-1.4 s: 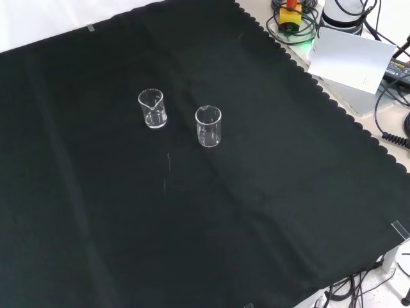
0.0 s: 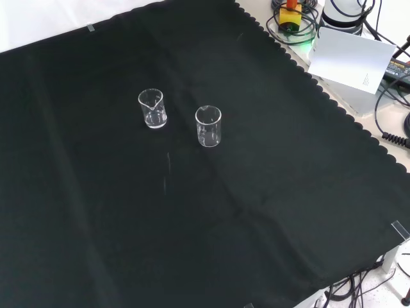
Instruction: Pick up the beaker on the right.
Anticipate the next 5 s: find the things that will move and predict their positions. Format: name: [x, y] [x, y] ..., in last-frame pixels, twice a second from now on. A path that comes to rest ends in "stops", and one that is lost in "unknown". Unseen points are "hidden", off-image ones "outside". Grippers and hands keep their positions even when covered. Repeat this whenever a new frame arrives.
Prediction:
robot's hand: outside outside [162, 28] [151, 42] [147, 71] [150, 81] [150, 89] [152, 98] [154, 103] [155, 106] [155, 108]

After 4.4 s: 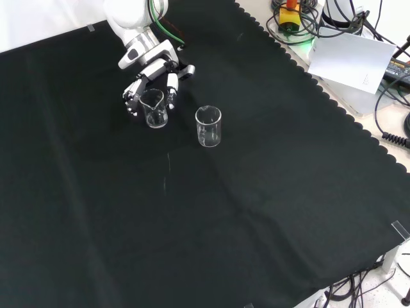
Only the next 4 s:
clear glass beaker: [154, 109] [154, 110] [154, 110] [154, 110] [154, 110] [154, 111] [154, 106] [153, 93] [151, 80]
robot's hand: [155, 106] [155, 108] [156, 109] [153, 107] [152, 105] [152, 107] [155, 112] [160, 107] [154, 82]

